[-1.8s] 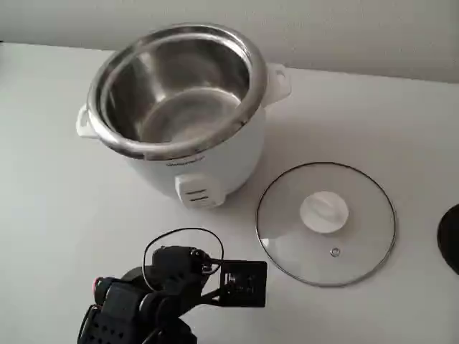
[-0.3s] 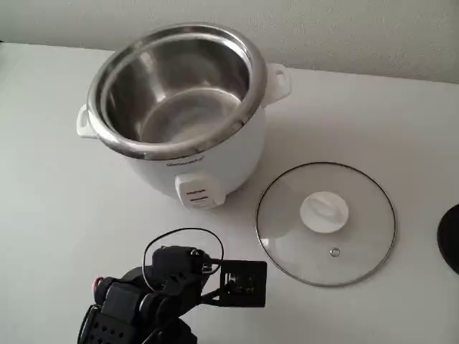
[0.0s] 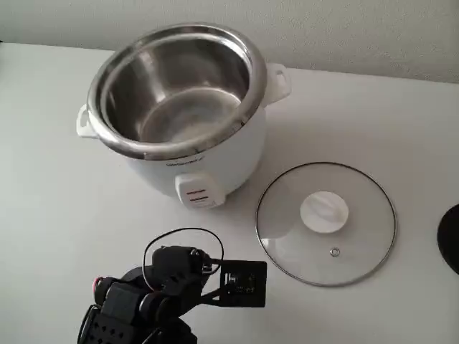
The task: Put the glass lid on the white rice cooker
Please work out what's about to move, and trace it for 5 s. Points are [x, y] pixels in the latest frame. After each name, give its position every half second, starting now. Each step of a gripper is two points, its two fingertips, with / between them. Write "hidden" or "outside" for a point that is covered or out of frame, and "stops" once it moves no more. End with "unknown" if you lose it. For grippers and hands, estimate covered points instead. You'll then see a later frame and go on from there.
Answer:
glass lid with white knob: [326, 224] [326, 224] [326, 224] [326, 224] [326, 224] [326, 224] [326, 224] [329, 227] [334, 220] [325, 195] [281, 165]
gripper: [210, 269]/[210, 269] [210, 269]/[210, 269] [206, 268]/[206, 268] [262, 236]/[262, 219] [291, 211]/[294, 188] [314, 206]/[319, 184] [331, 200]/[337, 180] [335, 198]/[335, 197] [350, 187]/[350, 187] [339, 142]/[339, 142] [258, 93]/[258, 93]

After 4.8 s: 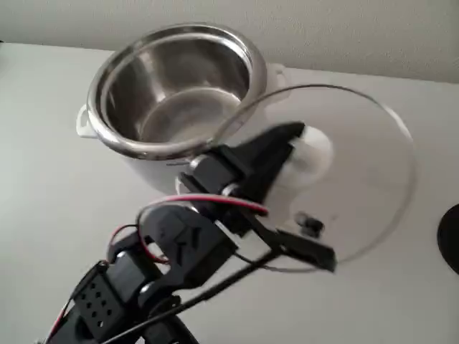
glass lid with white knob: [308, 177] [241, 146] [175, 116] [157, 96] [164, 83] [173, 82] [175, 83] stops
gripper: [300, 118]/[300, 118] [216, 42]/[216, 42] [149, 34]/[149, 34] [144, 23]/[144, 22] [146, 14]/[146, 14] [161, 16]/[161, 16] [166, 19]/outside [170, 33]/outside [171, 50]/[159, 13] [166, 83]/[153, 45] [200, 164]/[200, 161]

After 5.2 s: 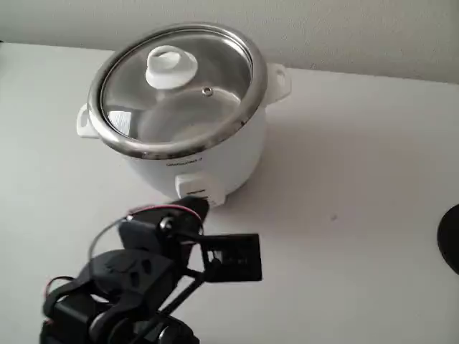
gripper: [206, 198]/[206, 198] [219, 234]/[219, 234] [227, 260]/[227, 260] stops

